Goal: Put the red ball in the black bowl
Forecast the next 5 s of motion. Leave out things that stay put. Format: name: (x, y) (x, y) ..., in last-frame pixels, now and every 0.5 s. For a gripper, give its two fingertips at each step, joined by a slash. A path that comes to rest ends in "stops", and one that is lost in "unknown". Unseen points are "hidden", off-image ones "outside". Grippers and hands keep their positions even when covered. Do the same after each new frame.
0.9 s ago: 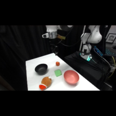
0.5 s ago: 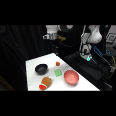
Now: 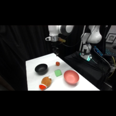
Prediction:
red ball: (58, 64) (58, 64) (58, 64) (58, 64) (58, 64) (58, 64) (57, 63) (57, 63) (57, 60) (56, 57) (53, 56)
gripper: (54, 53)/(57, 56) (55, 54)/(57, 57) (55, 57)/(57, 60) (56, 59)/(58, 62) (57, 61)/(59, 64) (57, 62)/(59, 65) (57, 63)/(58, 65) (57, 64)/(58, 64) (57, 61)/(57, 61) (56, 57)/(56, 58) (54, 56)/(54, 56)

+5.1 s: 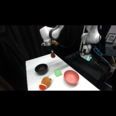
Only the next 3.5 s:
red ball: (53, 56) (48, 56) (43, 58) (41, 62) (41, 66) (42, 69) stops
gripper: (53, 56)/(54, 56) (49, 57)/(49, 57) (43, 58)/(44, 58) (41, 62)/(41, 62) (41, 66)/(41, 66) (41, 66)/(41, 68) (41, 64)/(41, 67) (40, 60)/(39, 64)

